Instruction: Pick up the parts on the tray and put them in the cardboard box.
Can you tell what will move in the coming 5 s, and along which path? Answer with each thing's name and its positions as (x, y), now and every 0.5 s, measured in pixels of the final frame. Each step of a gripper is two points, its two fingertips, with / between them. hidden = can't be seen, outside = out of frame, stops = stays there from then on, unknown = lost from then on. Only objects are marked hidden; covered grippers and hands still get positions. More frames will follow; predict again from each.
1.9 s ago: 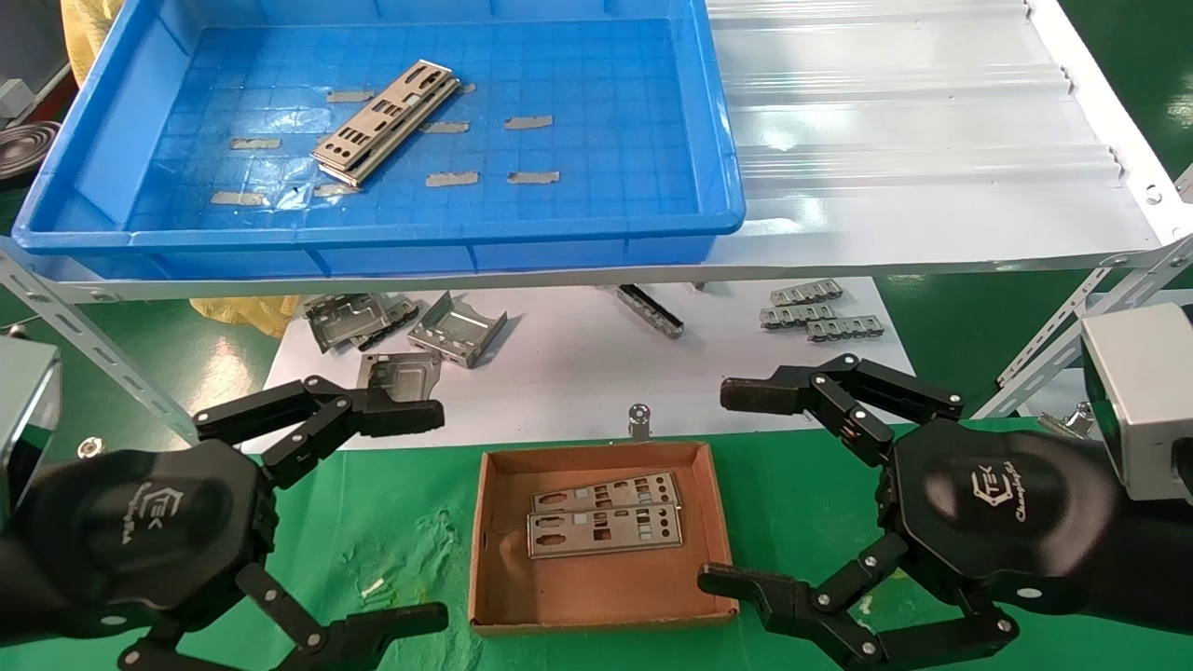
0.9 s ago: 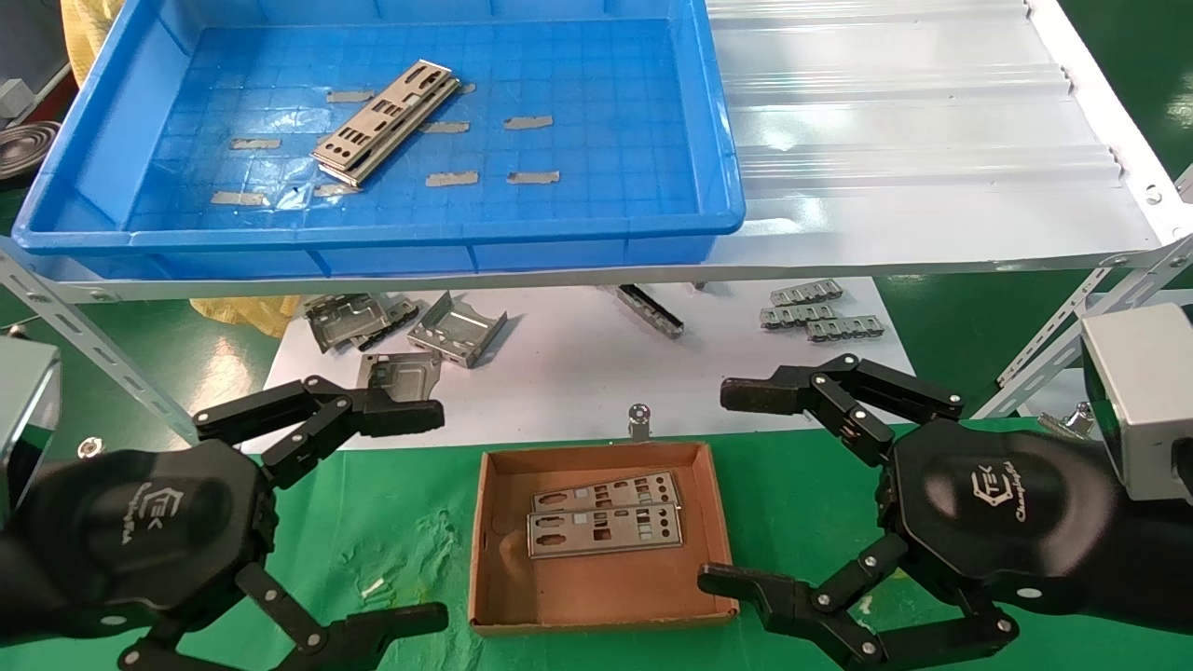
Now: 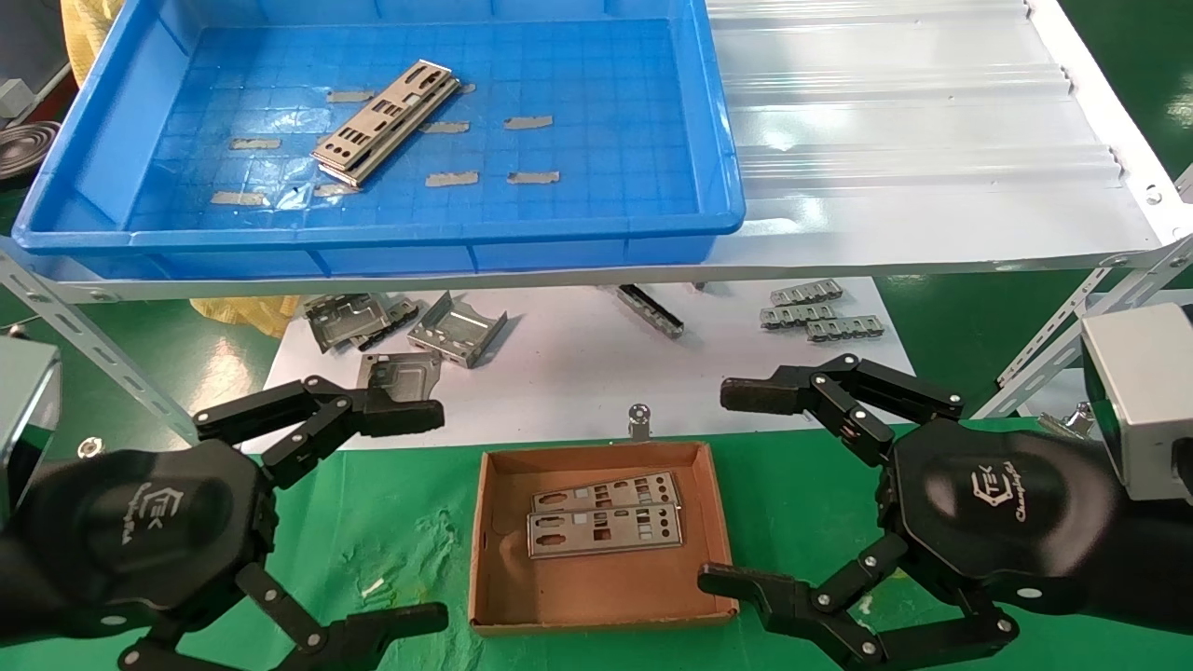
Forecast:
robot's left gripper: (432, 598)/(431, 436) (432, 598)/(431, 436) (432, 598)/(431, 436) (432, 598)/(431, 436) (432, 598)/(431, 436) (432, 598)/(431, 436) (432, 598)/(431, 436) (432, 598)/(431, 436) (432, 589)/(430, 429) (472, 345)/(445, 227) (497, 99)/(445, 29)
robot's right gripper: (711, 582)/(720, 396) (711, 582)/(720, 396) (711, 582)/(720, 396) (711, 582)/(720, 396) (711, 582)/(720, 396) (710, 580)/(719, 397) (698, 561)/(708, 408) (682, 517)/(688, 438) (679, 485)/(680, 465) stops

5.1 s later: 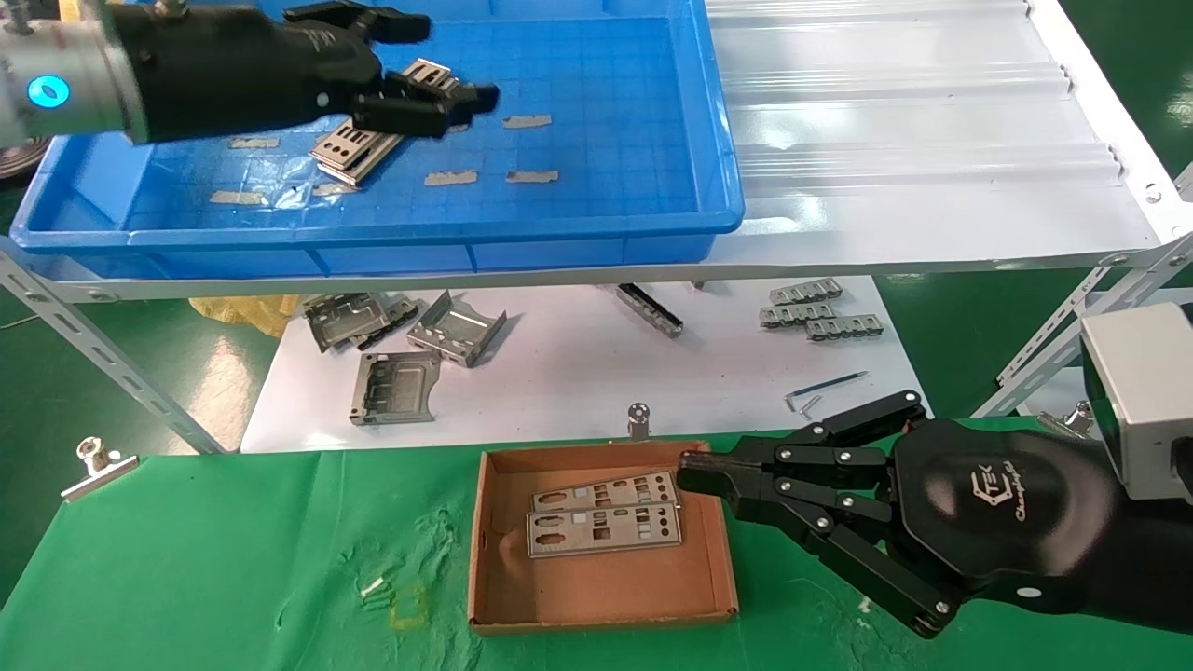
metal I/O shield plate: (384, 116) (384, 116) (384, 116) (384, 116) (384, 116) (384, 116) (381, 97) (403, 71) (461, 122) (532, 297) (592, 497)
robot's left gripper: (490, 87)/(435, 23) (464, 82)/(404, 37) (453, 107)/(394, 69) (439, 95)/(376, 64) (436, 93)/(375, 65) (435, 93)/(387, 70) (426, 74)/(399, 62) (458, 26)/(435, 10) (509, 99)/(493, 70) (558, 342)/(554, 305) (622, 496)/(619, 463)
robot's right gripper: (679, 479)/(679, 470) (679, 480)/(679, 470) (679, 491)/(681, 459) (686, 531)/(693, 427) (703, 568)/(712, 403) (710, 581)/(719, 396) stops

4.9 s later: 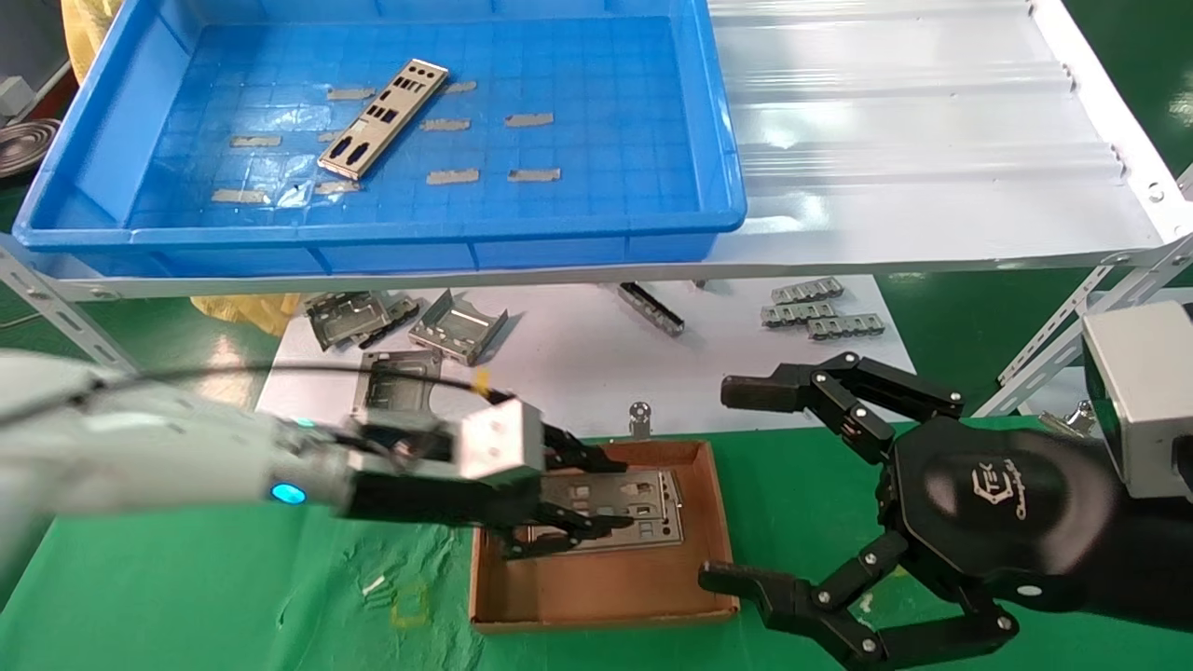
robot's left gripper: (612, 483)/(610, 450) (640, 510)/(636, 479) (644, 522)/(639, 483) (636, 550)/(624, 481) (620, 550)/(605, 463) (581, 510)/(562, 420) (529, 491)/(510, 392) (474, 514)/(461, 393) (431, 598)/(431, 436) stops

